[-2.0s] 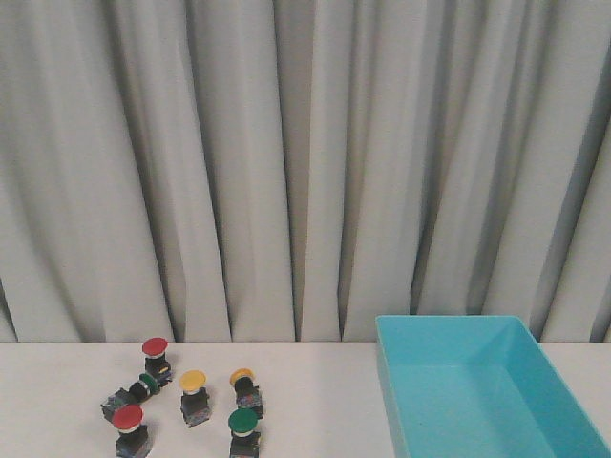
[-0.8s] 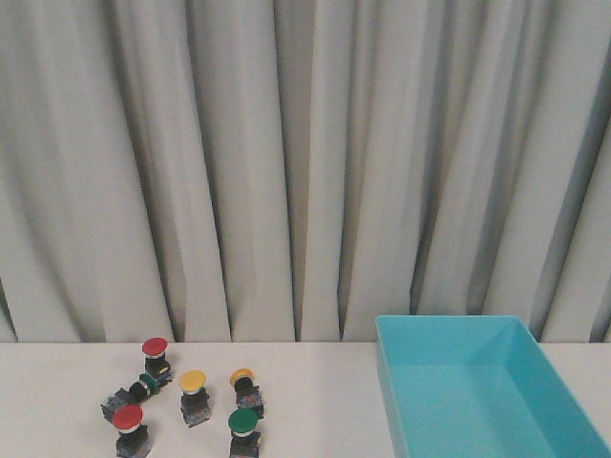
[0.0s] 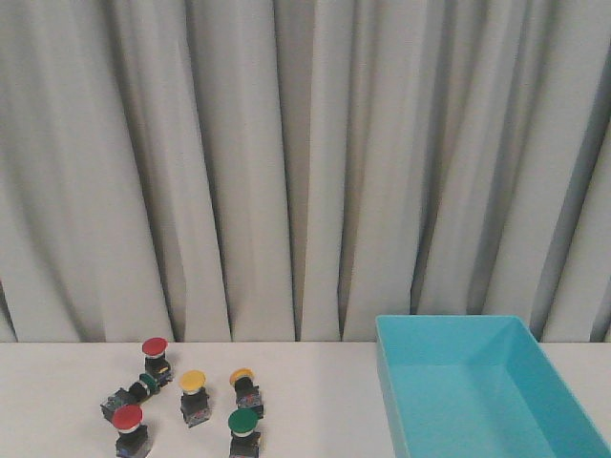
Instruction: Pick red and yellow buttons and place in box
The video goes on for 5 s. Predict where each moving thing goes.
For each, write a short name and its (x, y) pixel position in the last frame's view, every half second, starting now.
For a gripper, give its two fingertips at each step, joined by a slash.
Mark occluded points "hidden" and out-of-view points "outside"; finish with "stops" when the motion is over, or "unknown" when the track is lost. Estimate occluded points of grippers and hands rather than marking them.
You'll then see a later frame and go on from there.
red mushroom push button: (132, 433) (132, 433) (132, 433) (132, 433) (132, 433) (132, 433) (132, 433) (131, 433) (128, 432) (127, 432) (124, 375)
robot's left gripper: outside outside outside outside/(50, 318) (106, 357)/(142, 357) (112, 389)/(146, 390) (112, 409)/(146, 411) (113, 416)/(146, 417) (116, 422)/(144, 423) (120, 424)/(141, 424) (115, 359)/(137, 359)
robot's right gripper: outside outside outside outside (564, 415)/(606, 408) (564, 417)/(606, 410) (564, 417)/(606, 410) (564, 417)/(606, 410) (563, 417)/(606, 410) (563, 417)/(606, 410) (560, 396)/(602, 385)

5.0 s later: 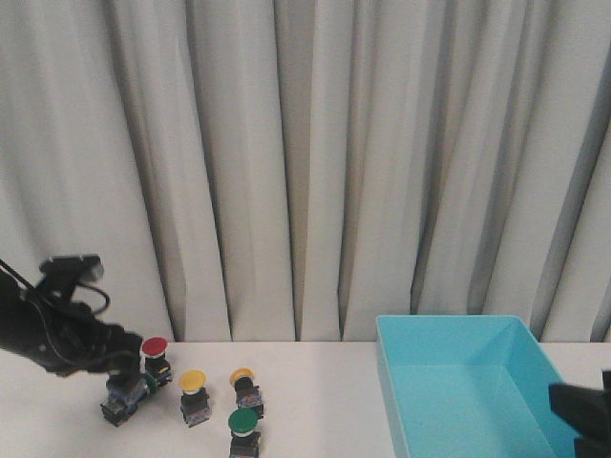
red mushroom push button: (124, 376) (166, 273) (227, 262) (239, 259) (239, 259) (239, 259) (239, 259) (239, 259) (248, 248) (305, 220) (402, 303)
robot's left gripper: (115, 359)/(136, 360) (135, 255)/(153, 249) (206, 240)/(219, 232) (206, 237)/(219, 229) (205, 235)/(219, 227) (205, 235)/(219, 227) (205, 236)/(219, 228) (205, 236)/(219, 227) (200, 227)/(220, 214) (181, 207)/(209, 193) (148, 245)/(175, 251)
robot's right gripper: (560, 397)/(602, 386) (439, 281)/(464, 253) (306, 291)/(327, 245) (265, 291)/(290, 245) (257, 302)/(289, 247) (227, 315)/(263, 259) (231, 300)/(260, 256) (235, 294)/(259, 258) (234, 294)/(259, 258) (351, 201)/(381, 181) (545, 280)/(570, 277)

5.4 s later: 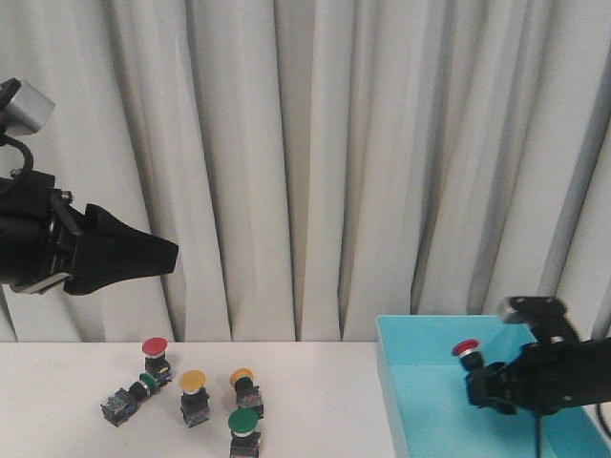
red mushroom push button: (477, 367) (439, 386) (432, 409) (421, 427) stops
robot's left gripper: (147, 252)/(168, 258) (148, 256)/(168, 261) (148, 257)/(168, 262) (148, 257)/(168, 262) (148, 257)/(168, 262) (142, 279)/(161, 286) (111, 326)/(130, 338) (75, 269)/(93, 277) (131, 273)/(157, 279) (161, 342)/(186, 343) (170, 353)/(194, 354)
robot's right gripper: (468, 397)/(488, 396) (435, 416)/(455, 414) (430, 422)/(450, 419) (421, 356)/(445, 354) (453, 226)/(458, 225) (519, 197)/(519, 197) outside outside outside stops

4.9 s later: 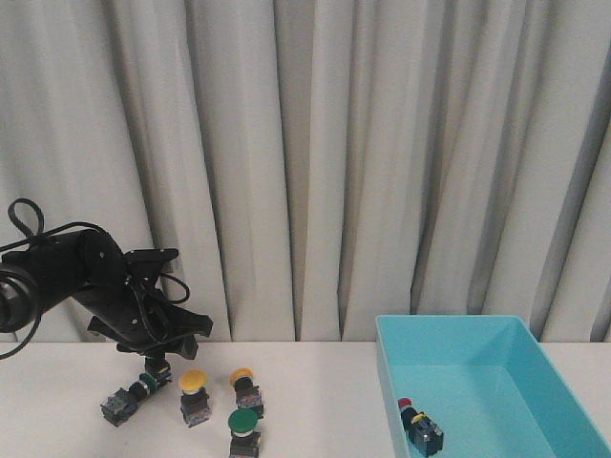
yellow mushroom push button: (195, 398) (195, 398) (195, 398) (195, 398) (195, 398) (195, 398) (195, 398) (192, 353) (186, 279) (214, 235) (261, 207)
robot's left gripper: (170, 351)/(194, 352) (175, 352)/(201, 352) (171, 356)/(206, 356) (174, 373)/(209, 373) (182, 373)/(216, 371) (184, 386)/(217, 384) (188, 386)/(214, 384) (191, 382)/(210, 380) (185, 286)/(206, 283) (174, 180)/(194, 174) (224, 152)/(239, 139)
robot's right gripper: outside outside outside outside outside outside outside outside outside (549, 325)/(549, 324) (441, 213)/(458, 181)

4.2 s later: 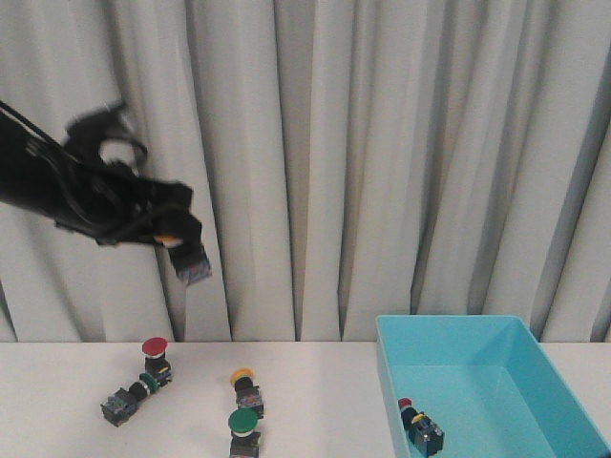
yellow mushroom push button: (184, 252) (231, 224) (279, 197) (312, 195) (341, 199) (362, 201) (379, 203) (381, 201) (384, 199) (385, 193) (385, 191)
robot's left gripper: (175, 237)/(197, 233) (188, 161)/(205, 151) (255, 159)/(271, 147) (297, 172)/(315, 162) (311, 164)/(329, 150) (319, 152)/(336, 134) (352, 162)/(371, 146) (354, 158)/(373, 141) (354, 158)/(373, 141) (357, 153)/(375, 135) (358, 150)/(376, 130)
robot's right gripper: outside (501, 241)/(504, 237) (435, 190)/(455, 145) (434, 216)/(442, 159) (433, 223)/(442, 166) (433, 221)/(442, 164) (433, 220)/(443, 164) (432, 227)/(440, 170) (432, 235)/(436, 179) (433, 233)/(435, 196) (433, 232)/(435, 199)

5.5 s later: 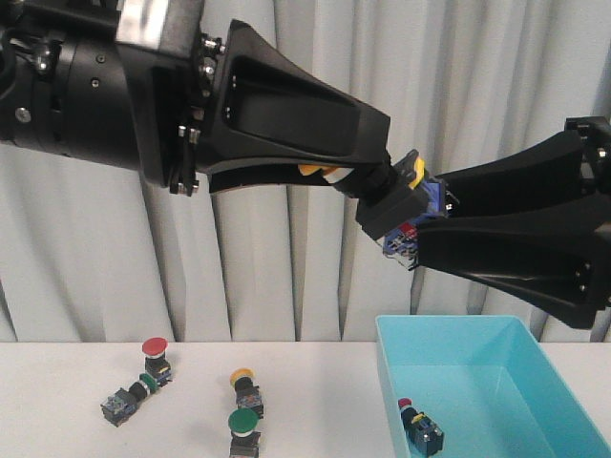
yellow mushroom push button: (383, 198) (387, 184) (436, 187) (453, 271) (464, 386) (463, 413) (464, 418) (466, 429) stops
robot's left gripper: (351, 159)/(371, 143) (342, 169)/(376, 145) (325, 186)/(362, 174) (260, 223)/(292, 234) (258, 226)/(286, 236) (257, 227)/(285, 236) (257, 227)/(285, 236) (257, 227)/(285, 236) (236, 235)/(247, 240) (193, 293)/(193, 293) (107, 444)/(107, 444)
robot's right gripper: (433, 235)/(435, 201) (433, 219)/(437, 188) (472, 152)/(491, 136) (462, 301)/(481, 295) (464, 399)/(482, 396) (464, 427)/(482, 424) (465, 427)/(483, 424) (463, 415)/(488, 410) (500, 296)/(508, 295) (560, 325)/(560, 325) outside

